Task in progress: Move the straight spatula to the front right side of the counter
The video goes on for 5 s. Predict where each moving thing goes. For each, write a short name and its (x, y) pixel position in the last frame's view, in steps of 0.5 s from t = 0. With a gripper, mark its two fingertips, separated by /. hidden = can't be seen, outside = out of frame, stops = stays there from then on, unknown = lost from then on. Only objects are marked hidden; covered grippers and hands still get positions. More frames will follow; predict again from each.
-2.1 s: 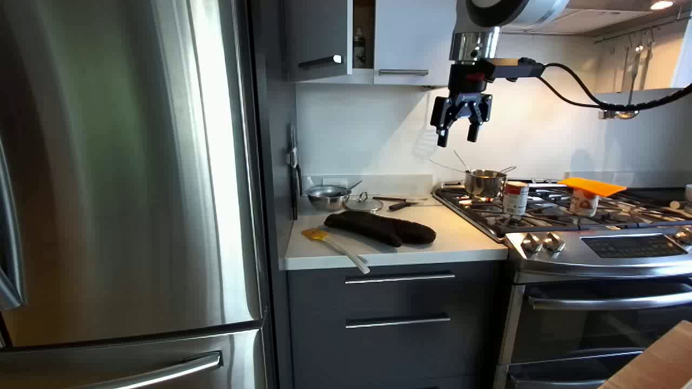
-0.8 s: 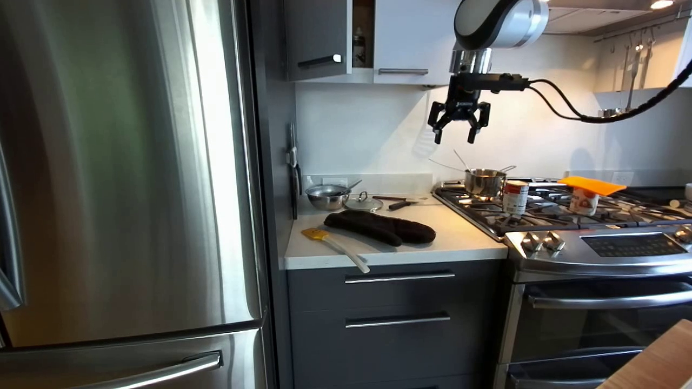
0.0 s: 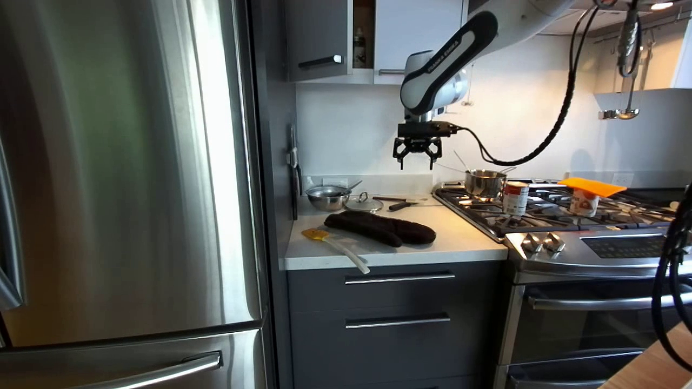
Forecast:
gripper: (430, 169)/(404, 169) (420, 174)/(395, 176) (420, 172)/(395, 174) (425, 182)/(402, 182) (422, 195)/(400, 195) (417, 199)/(396, 197) (414, 203)/(393, 202) (410, 199)/(394, 199) (401, 194)/(398, 194) (399, 198)/(399, 198) (398, 201)/(397, 201)

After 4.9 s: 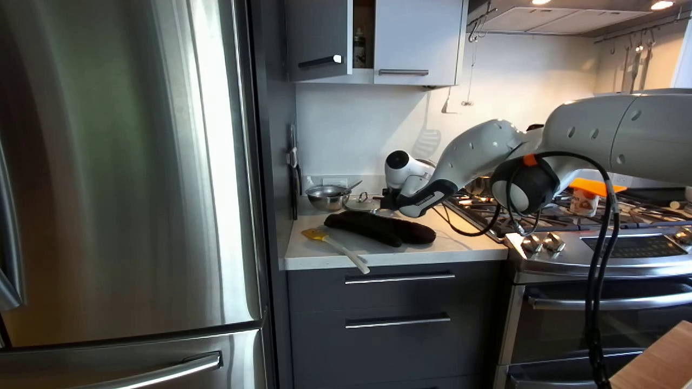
small brown-handled utensil: (391, 199) (391, 199) (391, 199) (391, 199) (391, 199) (391, 199) (390, 199) (383, 198) (374, 198) stops
gripper: (398, 201)/(398, 201) (394, 200)/(394, 200) (393, 201)/(392, 201) (393, 200)/(392, 200) (394, 201)/(394, 201) (392, 204)/(392, 204) (392, 206)/(392, 206) (396, 207)/(396, 207) (408, 212)/(408, 212) stops

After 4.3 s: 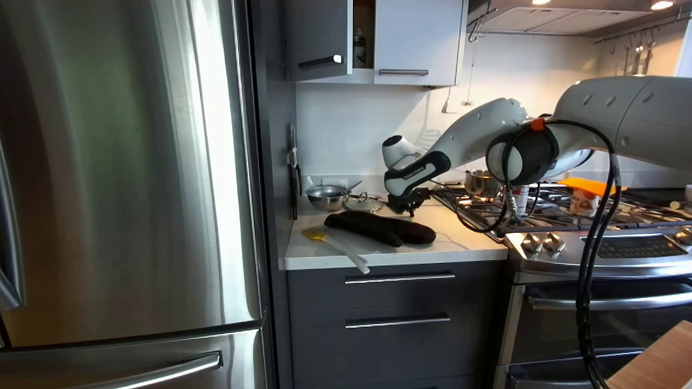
gripper: (413, 215)/(412, 215) (414, 216)/(414, 216) (412, 208)/(412, 208) (405, 203)/(404, 203) (398, 204)/(398, 204) (398, 206)/(398, 206) (402, 209)/(402, 209) (411, 212)/(410, 212) (422, 221)/(421, 221) (423, 223)/(423, 223) (411, 224)/(411, 224)

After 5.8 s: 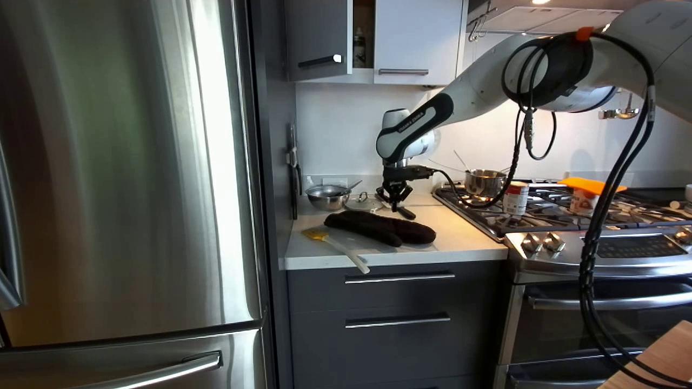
gripper: (394, 212)/(394, 212) (417, 200)/(405, 201) (441, 199)/(419, 201) (442, 198)/(418, 201) (436, 199)/(414, 202) (426, 204)/(406, 206) (423, 209)/(403, 212) (416, 215)/(407, 216) (416, 215)/(409, 216) (416, 214)/(409, 215) (421, 212)/(413, 213)

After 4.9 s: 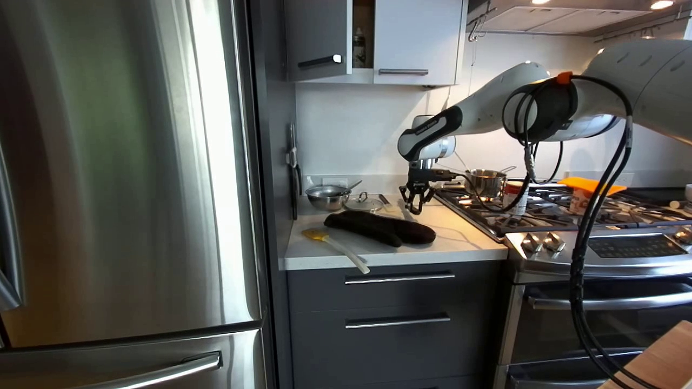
black-handled straight spatula: (407, 202) (417, 204) (428, 206) (439, 207) (450, 206) (459, 207) (462, 213) (464, 220) (467, 226) stops
gripper: (419, 212)/(412, 212) (424, 218)/(416, 218) (433, 219)/(425, 219) (452, 219)/(442, 219) (475, 215)/(465, 217) (473, 217)/(463, 218) (473, 220)/(463, 222) (477, 228)/(468, 230) (485, 235)/(475, 237) (489, 235)/(474, 239) (478, 215)/(454, 221)

